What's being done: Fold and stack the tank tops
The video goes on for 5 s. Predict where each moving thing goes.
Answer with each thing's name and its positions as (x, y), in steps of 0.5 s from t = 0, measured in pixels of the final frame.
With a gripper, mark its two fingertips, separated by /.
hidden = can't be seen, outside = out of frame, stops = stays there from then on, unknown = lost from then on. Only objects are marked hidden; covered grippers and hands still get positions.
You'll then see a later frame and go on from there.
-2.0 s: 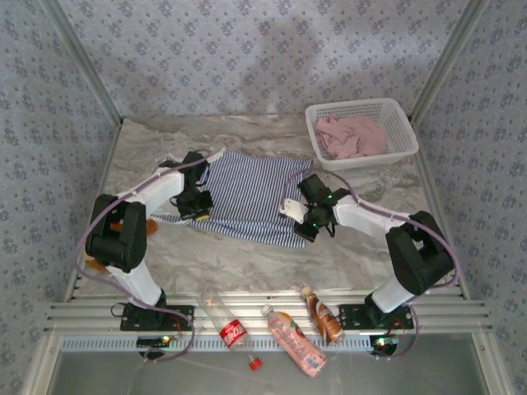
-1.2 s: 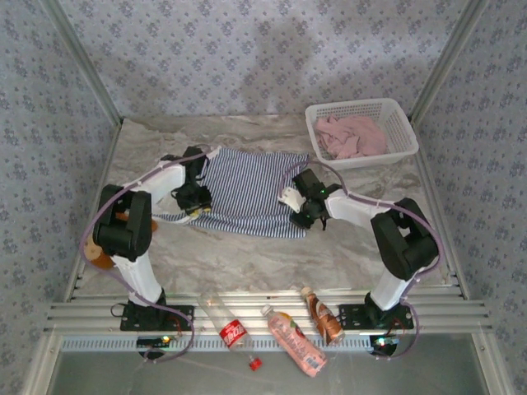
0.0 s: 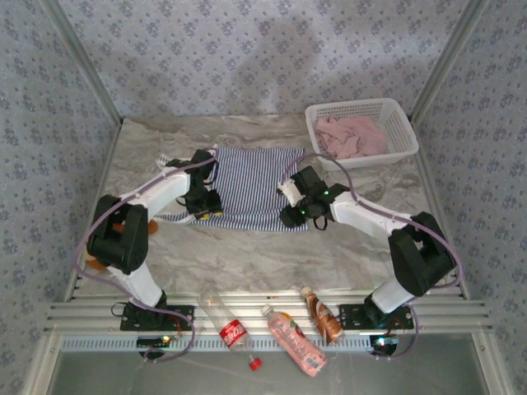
blue and white striped tank top: (241, 189) (244, 190) (250, 198) (254, 203) stops
robot's left gripper: (208, 217)/(217, 214) (208, 215)/(219, 212) (215, 219)/(228, 217) (209, 237)/(222, 235) (202, 230)/(214, 227) (197, 225)/(210, 223) (191, 225)/(204, 224) (202, 215)/(215, 213) (199, 210)/(211, 208) (193, 191)/(206, 192) (196, 189)/(209, 188)
robot's right gripper: (284, 218)/(292, 212) (287, 226)/(295, 222) (300, 242)/(310, 239) (306, 244)/(317, 242) (309, 246)/(320, 244) (309, 249)/(319, 247) (299, 236)/(311, 233) (287, 225)/(297, 219) (280, 232)/(290, 226) (254, 247)/(264, 241) (282, 217)/(295, 213)

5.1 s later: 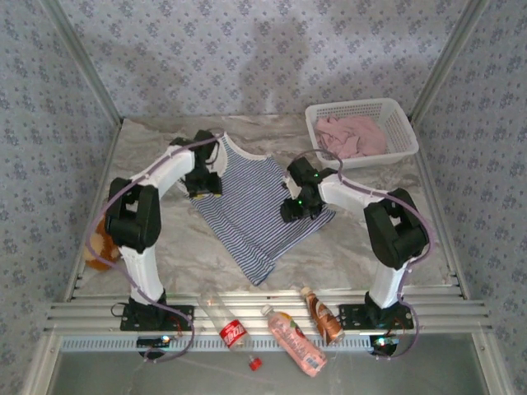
blue and white striped tank top: (251, 205) (250, 207) (242, 207) (242, 207) (242, 207) (242, 207) (242, 206) (242, 205) (241, 206) (239, 206) (236, 206)
robot's left gripper: (202, 197)/(216, 196) (203, 218)/(216, 215) (193, 203)/(206, 202) (197, 199)/(211, 197) (259, 218)/(273, 217) (290, 244)/(305, 245) (297, 253)/(309, 255) (299, 255)/(300, 255) (297, 247)/(297, 247) (271, 253)/(272, 253) (265, 256)/(267, 256)
robot's right gripper: (286, 218)/(299, 214) (285, 232)/(297, 227) (266, 254)/(277, 247) (282, 213)/(295, 210) (279, 177)/(291, 176) (279, 172)/(289, 171) (280, 171)/(287, 170) (285, 170)/(285, 169) (284, 164)/(284, 164) (261, 161)/(262, 161) (257, 172)/(260, 171)

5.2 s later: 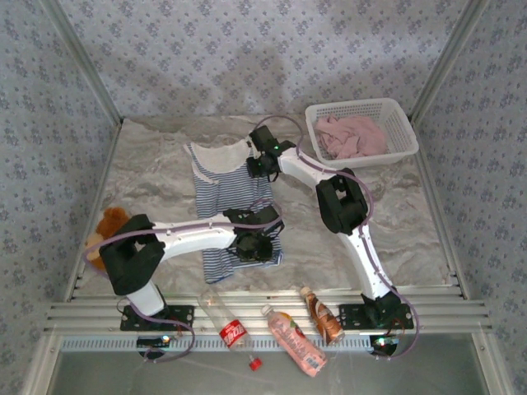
robot's left gripper: (260, 258)/(265, 257) (248, 253)/(262, 252) (240, 228)/(253, 224) (242, 217)/(255, 213) (244, 217)/(255, 213) (250, 214)/(257, 212) (250, 215)/(256, 214) (236, 212)/(248, 210) (204, 259)/(219, 253) (214, 271)/(227, 265) (218, 276)/(227, 272)
robot's right gripper: (252, 171)/(258, 170) (260, 166)/(270, 165) (280, 215)/(291, 210) (279, 256)/(284, 244) (276, 259)/(278, 248) (285, 255)/(285, 252) (295, 264)/(296, 257) (289, 258)/(293, 243) (287, 243)/(299, 233) (285, 256)/(298, 248) (285, 261)/(295, 254)

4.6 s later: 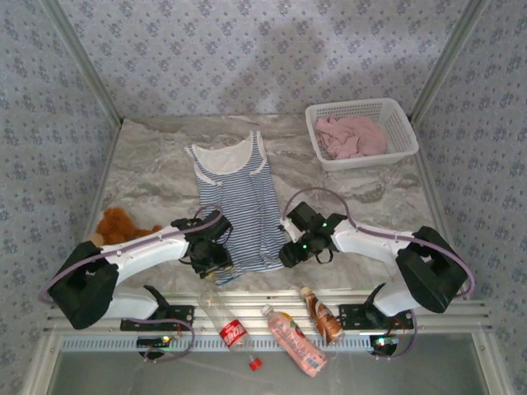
blue and white striped tank top: (240, 207) (239, 207) (238, 205) (235, 194) (234, 183) (234, 179) (234, 175) stops
robot's left gripper: (214, 273)/(227, 267) (220, 275)/(226, 273) (225, 267)/(225, 267) (221, 240)/(221, 240) (214, 209)/(214, 209) (208, 191)/(208, 191) (208, 188)/(208, 187) (197, 185)/(206, 179) (215, 201)/(225, 197) (216, 192)/(226, 188) (210, 180)/(220, 177)
robot's right gripper: (284, 260)/(297, 251) (287, 260)/(295, 255) (286, 259)/(289, 257) (279, 232)/(281, 231) (269, 197)/(272, 196) (265, 178)/(268, 177) (262, 171)/(266, 170) (258, 154)/(264, 154) (263, 177)/(271, 176) (253, 198)/(260, 196) (256, 206)/(263, 204)

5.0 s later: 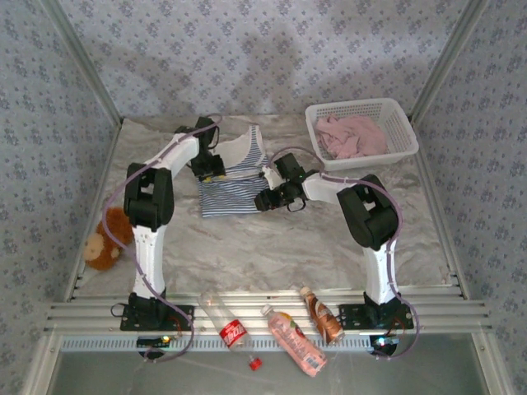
blue and white striped tank top: (233, 174) (232, 174) (232, 174) (231, 172) (229, 170) (228, 168) (240, 187) (248, 205) (248, 209) stops
robot's left gripper: (210, 180)/(220, 177) (203, 170)/(214, 167) (208, 183)/(220, 179) (213, 221)/(226, 218) (211, 215)/(223, 212) (213, 200)/(225, 196) (220, 208)/(231, 206) (223, 243)/(236, 241) (207, 252)/(220, 247) (214, 254)/(226, 248) (216, 253)/(220, 251)
robot's right gripper: (256, 206)/(263, 204) (254, 206)/(261, 204) (247, 188)/(255, 186) (247, 172)/(254, 172) (243, 164)/(251, 164) (255, 187)/(263, 186) (262, 210)/(270, 208) (271, 248)/(280, 244) (274, 249)/(284, 235) (283, 259)/(285, 242) (282, 258)/(282, 245)

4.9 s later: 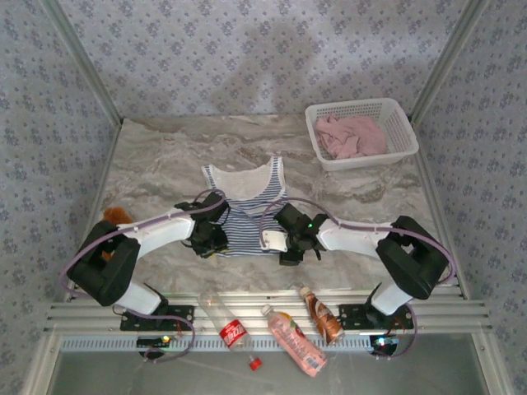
blue and white striped tank top: (248, 209) (245, 212) (245, 221) (234, 220) (231, 215) (231, 208) (231, 203) (231, 201) (230, 199) stops
robot's left gripper: (216, 253)/(221, 250) (211, 249)/(212, 249) (202, 241)/(203, 240) (193, 216)/(194, 216) (201, 195)/(203, 194) (204, 186)/(208, 185) (196, 181)/(207, 177) (184, 183)/(199, 178) (189, 195)/(204, 191) (202, 192)/(211, 190) (203, 184)/(203, 184)
robot's right gripper: (282, 258)/(283, 243) (277, 256)/(277, 253) (270, 264)/(270, 263) (263, 235)/(263, 234) (265, 202)/(266, 202) (265, 188)/(266, 186) (263, 181)/(269, 174) (270, 185)/(282, 180) (269, 199)/(283, 197) (267, 205)/(280, 205) (271, 193)/(285, 193)

